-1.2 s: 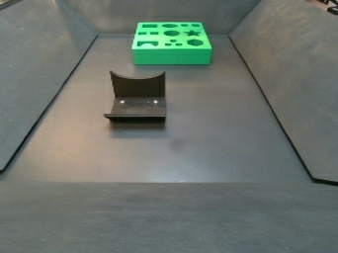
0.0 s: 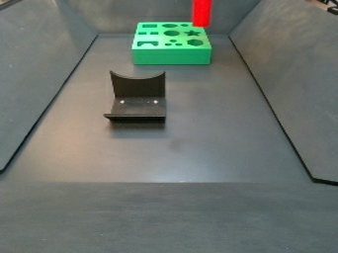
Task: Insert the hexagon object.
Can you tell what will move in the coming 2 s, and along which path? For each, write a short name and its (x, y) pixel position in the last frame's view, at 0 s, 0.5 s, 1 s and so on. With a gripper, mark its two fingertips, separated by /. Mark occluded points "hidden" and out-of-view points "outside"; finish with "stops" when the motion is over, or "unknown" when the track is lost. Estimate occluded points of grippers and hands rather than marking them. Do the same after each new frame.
red hexagonal peg: (202, 5) (199, 21) (197, 24) (199, 26) (196, 33)
robot gripper: outside (190, 16)/(208, 16) (188, 20)/(206, 20) (190, 22)/(208, 22) (188, 29)/(206, 29)

